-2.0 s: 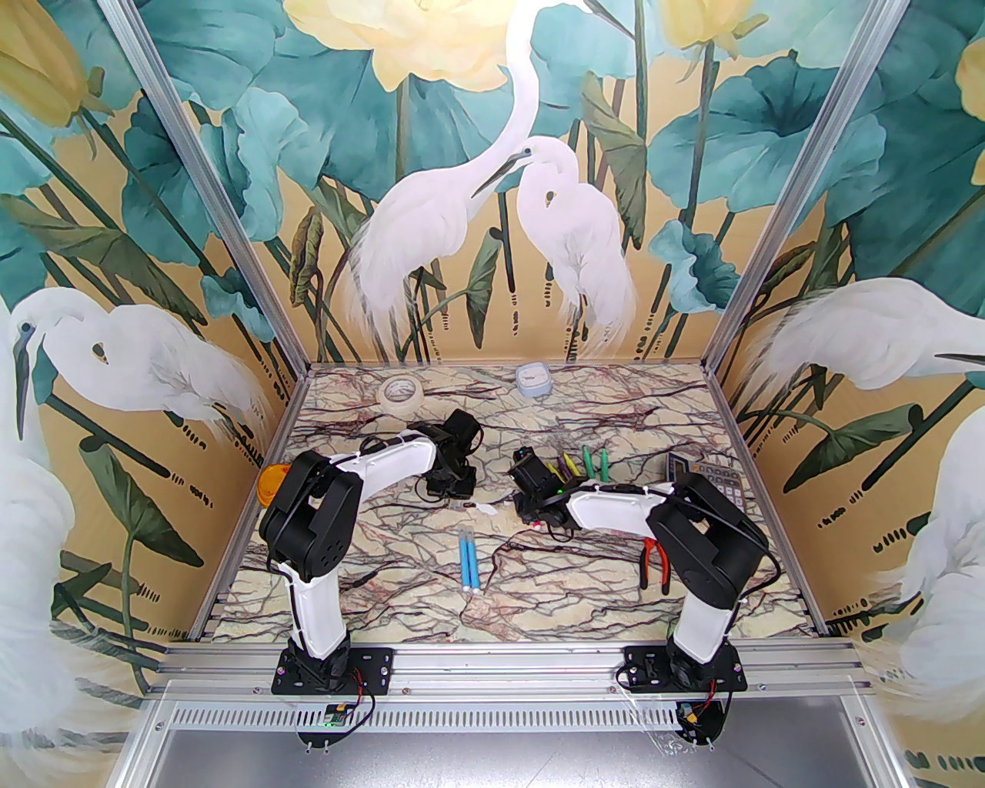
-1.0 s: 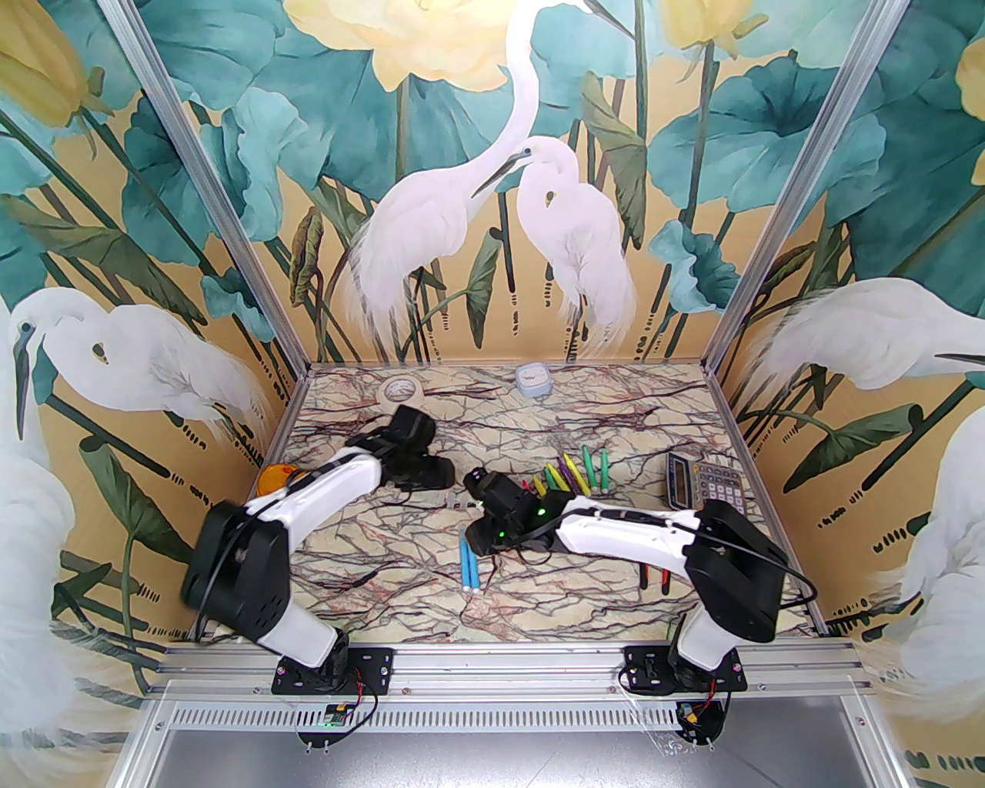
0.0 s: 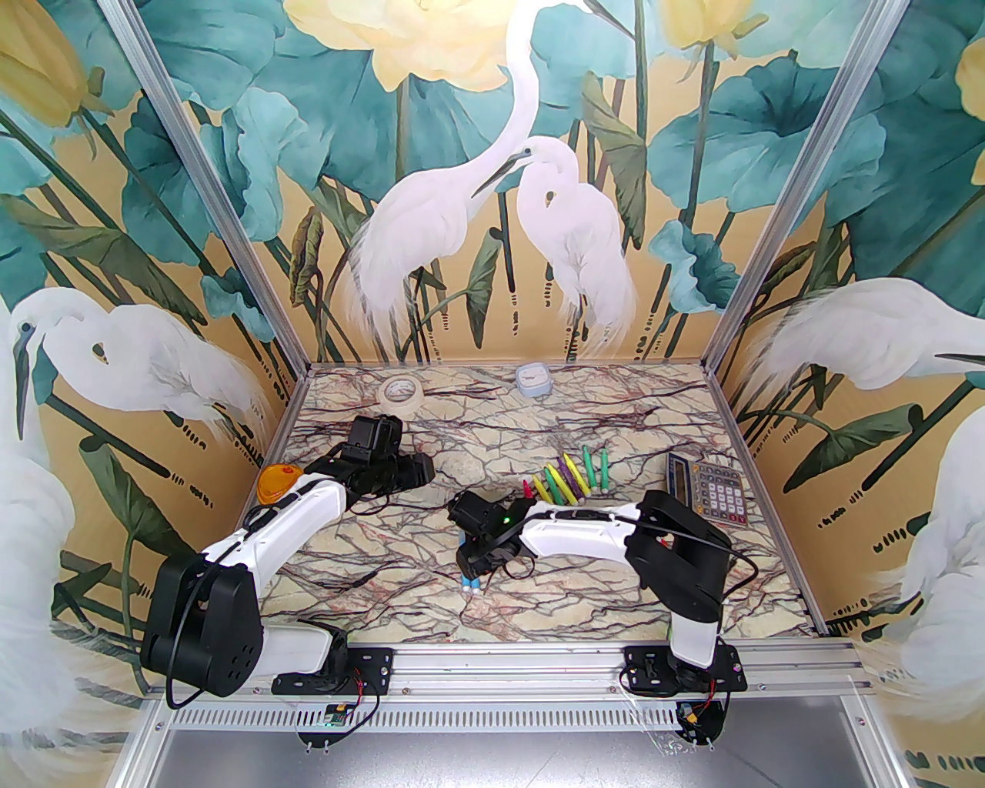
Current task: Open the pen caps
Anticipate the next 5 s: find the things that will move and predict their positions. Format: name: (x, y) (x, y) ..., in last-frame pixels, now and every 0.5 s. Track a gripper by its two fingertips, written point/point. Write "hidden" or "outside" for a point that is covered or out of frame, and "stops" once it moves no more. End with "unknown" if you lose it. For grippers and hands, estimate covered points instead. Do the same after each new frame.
blue highlighter pen: (474, 563) (483, 562) (487, 556) (493, 538) (502, 510) (508, 496) (508, 499) (508, 503) (509, 504) (511, 506) (514, 512)
left gripper: (433, 463)/(428, 480) (434, 463)/(429, 480) (437, 467)/(432, 483) (454, 470)/(448, 486) (480, 473)/(475, 488) (496, 475)/(492, 489) (499, 475)/(493, 486) (501, 474)/(495, 484) (502, 473)/(496, 482) (499, 469)/(494, 478) (492, 465)/(488, 473)
right gripper: (468, 573)/(483, 568) (479, 571)/(489, 568) (483, 567)/(494, 562) (491, 549)/(501, 544) (501, 522)/(510, 517) (506, 507)/(515, 500) (503, 508)/(513, 501) (501, 509)/(512, 502) (501, 509)/(512, 502) (503, 511)/(514, 504) (508, 517)/(518, 511)

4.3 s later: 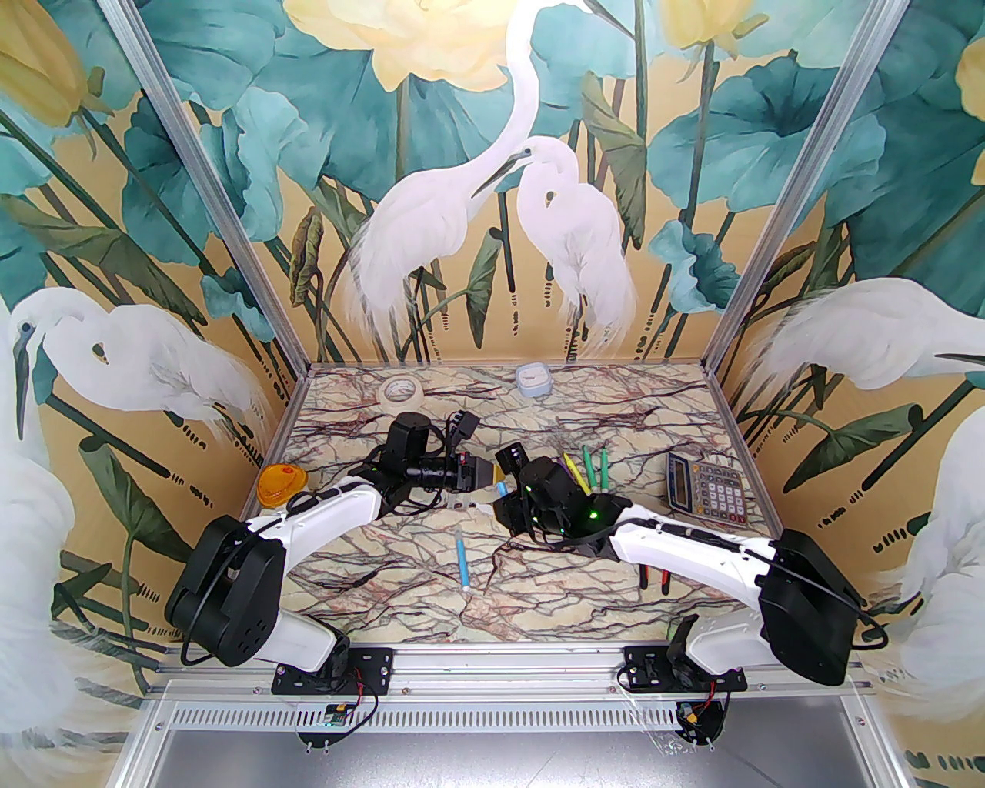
blue highlighter pen: (509, 503) (513, 509) (517, 516) (520, 522) (523, 514) (525, 512) (526, 510) (528, 509) (528, 509) (528, 509) hidden
clear pen cap: (496, 474) (489, 469) (483, 465) (477, 460) hidden hidden hidden (473, 497) (473, 497) (473, 497) hidden
left gripper: (502, 471)/(497, 480) (495, 467)/(490, 475) (488, 463)/(484, 470) (482, 459)/(477, 465) (480, 483)/(475, 488) (480, 490)/(473, 495) (479, 493)/(472, 498) (479, 495)/(470, 500) (476, 490)/(464, 499) (452, 481)/(444, 493) (425, 482)/(419, 496)
right gripper: (502, 508)/(512, 502) (506, 515)/(517, 508) (510, 521)/(521, 515) (514, 528)/(525, 522) (518, 520)/(527, 515) (520, 517)/(530, 513) (522, 515)/(532, 511) (523, 514)/(535, 509) (521, 513)/(536, 507) (507, 515)/(522, 509) (470, 540)/(486, 534)

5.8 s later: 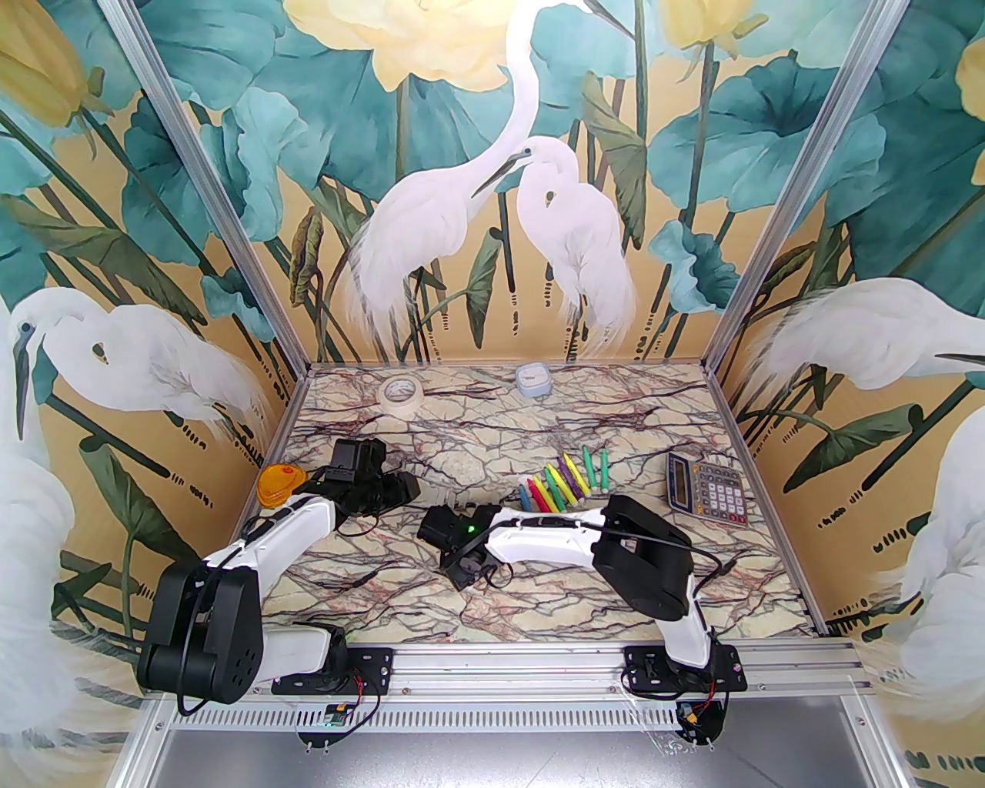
blue highlighter pen: (463, 562) (463, 562) hidden hidden (483, 520) stops
left gripper: (419, 483)/(413, 499) (419, 482)/(413, 497) (422, 480)/(416, 496) (447, 479)/(441, 496) (466, 481)/(460, 497) (474, 486)/(468, 497) stops
right gripper: (454, 577)/(473, 573) (459, 574)/(469, 571) (479, 566)/(489, 562) (480, 541)/(489, 536) (480, 526)/(489, 520) (479, 525)/(489, 519) (480, 519)/(490, 512) stops

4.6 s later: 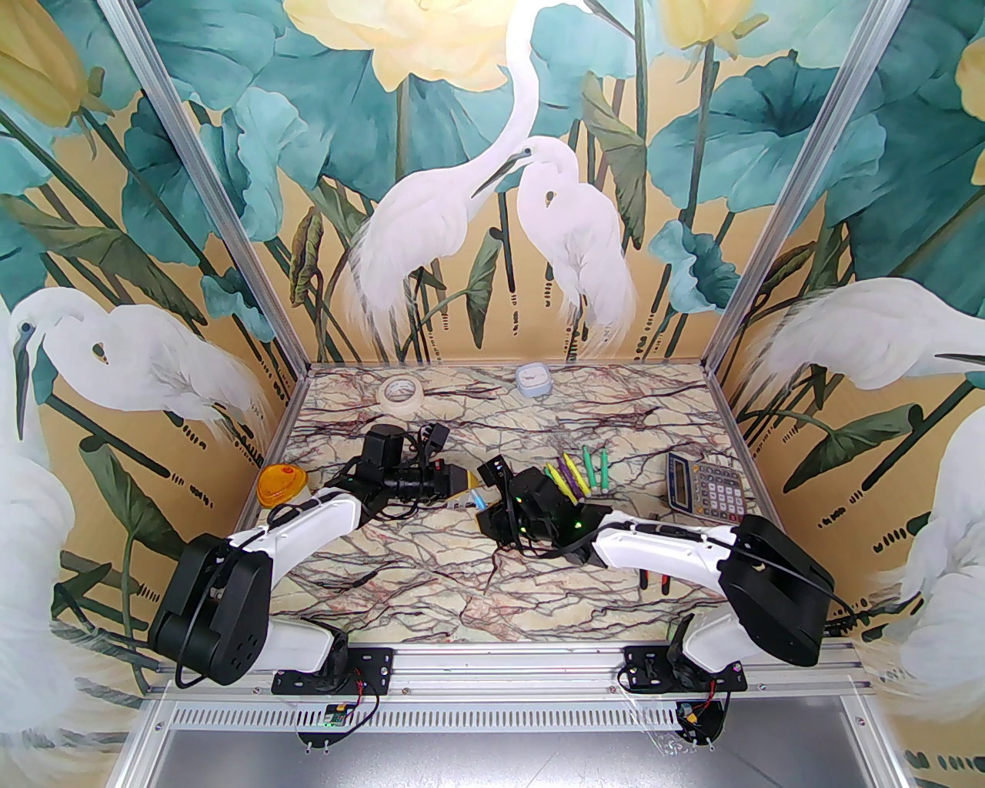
blue highlighter pen: (488, 516) (489, 516) (494, 520) (506, 531) (525, 508) (517, 511) stops
clear pen cap: (471, 488) (469, 487) (463, 476) (451, 451) (460, 479) (463, 491) stops
left gripper: (480, 482)/(473, 491) (477, 482)/(471, 491) (470, 472)/(465, 481) (456, 448)/(453, 456) (465, 476)/(459, 482) (469, 488)/(462, 492) (471, 489)/(462, 495) (474, 490)/(462, 497) (476, 491)/(462, 499) (433, 474)/(425, 490) (391, 463)/(371, 473)
right gripper: (482, 517)/(492, 509) (483, 517)/(493, 509) (488, 522)/(499, 514) (500, 534)/(511, 526) (519, 513)/(529, 506) (512, 516)/(523, 511) (511, 516)/(524, 510) (510, 517)/(524, 510) (509, 517)/(525, 509) (537, 485)/(547, 471) (591, 455)/(605, 437)

